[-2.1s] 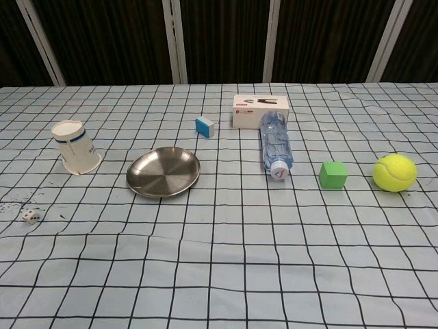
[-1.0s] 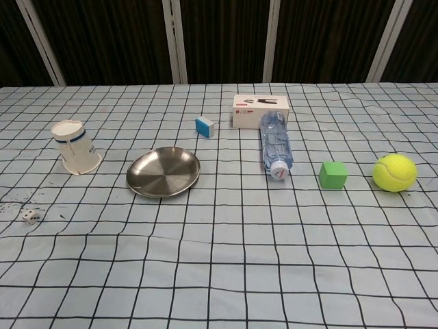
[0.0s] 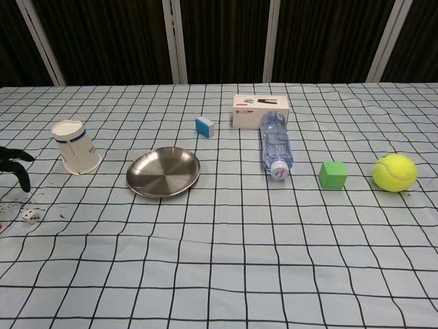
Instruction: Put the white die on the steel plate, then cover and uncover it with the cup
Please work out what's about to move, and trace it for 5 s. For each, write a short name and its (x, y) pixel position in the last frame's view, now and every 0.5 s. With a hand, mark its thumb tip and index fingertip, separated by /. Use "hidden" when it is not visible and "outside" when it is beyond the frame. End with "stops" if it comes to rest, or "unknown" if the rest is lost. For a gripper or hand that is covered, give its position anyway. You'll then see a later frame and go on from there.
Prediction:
white die: (31, 217) (31, 217) (30, 218) (26, 221) (21, 225) (23, 222) (50, 203) (105, 178) (147, 161) (160, 163) (168, 168)
robot hand with orange thumb: (1, 226)/(27, 191) (21, 230)/(47, 197) (23, 233)/(37, 210) (21, 234)/(31, 215) (18, 234)/(25, 218) (22, 229)/(27, 215) (50, 211)/(54, 196) (104, 185)/(109, 170) (147, 169)/(151, 155) (158, 167)/(166, 152) (143, 161)/(157, 125)

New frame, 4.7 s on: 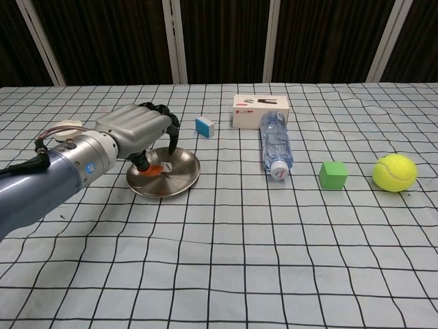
white paper cup with blue stripe: (76, 148) (76, 148) (76, 148) (76, 148) (76, 148) (76, 148) (76, 148) (76, 148) (76, 148) (74, 151) (86, 137)
robot hand with orange thumb: (162, 169)/(171, 153) (131, 156)/(148, 107) (89, 153)/(114, 86) (57, 159)/(85, 100) (59, 158)/(83, 111) (57, 149)/(76, 118) (62, 143)/(77, 119) (71, 142)/(88, 116) (73, 145)/(88, 123) (73, 147)/(86, 127) (83, 131)/(97, 112)

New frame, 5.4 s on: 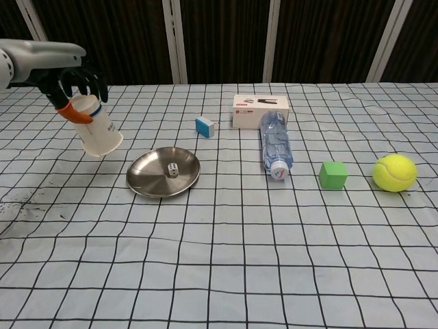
white paper cup with blue stripe: (95, 126) (157, 135) (168, 158) (160, 160) (159, 162) (159, 162) (156, 161) (154, 160) (153, 156) (159, 152) (175, 156)
robot hand with orange thumb: (91, 120)/(105, 101) (159, 129)/(171, 110) (172, 153)/(182, 135) (159, 161)/(179, 127) (149, 167)/(178, 121) (147, 163)/(171, 129) (145, 159)/(164, 134) (143, 157)/(160, 133) (144, 154)/(159, 130) (151, 151)/(165, 127) (166, 156)/(182, 132)

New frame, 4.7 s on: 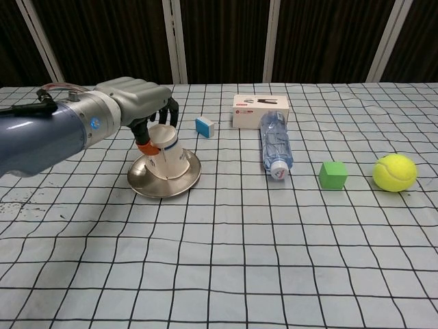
white die: hidden hidden hidden hidden hidden hidden hidden hidden (168, 178) (177, 178) (177, 178)
white paper cup with blue stripe: (166, 152) (183, 160) (163, 168) (159, 159) (163, 154) (172, 159) (165, 166) (154, 160) (160, 136) (124, 110) (58, 108)
round steel plate: (164, 173) (174, 175) (166, 180) (158, 177) (157, 176) (165, 177) (164, 181) (158, 182) stops
robot hand with orange thumb: (158, 151)/(173, 127) (172, 160)/(190, 136) (151, 164)/(166, 140) (149, 157)/(164, 133) (154, 154)/(170, 130) (164, 158)/(178, 134) (155, 164)/(169, 140) (143, 157)/(159, 134) (150, 136)/(164, 111) (113, 109)/(121, 84) (47, 105)/(56, 81)

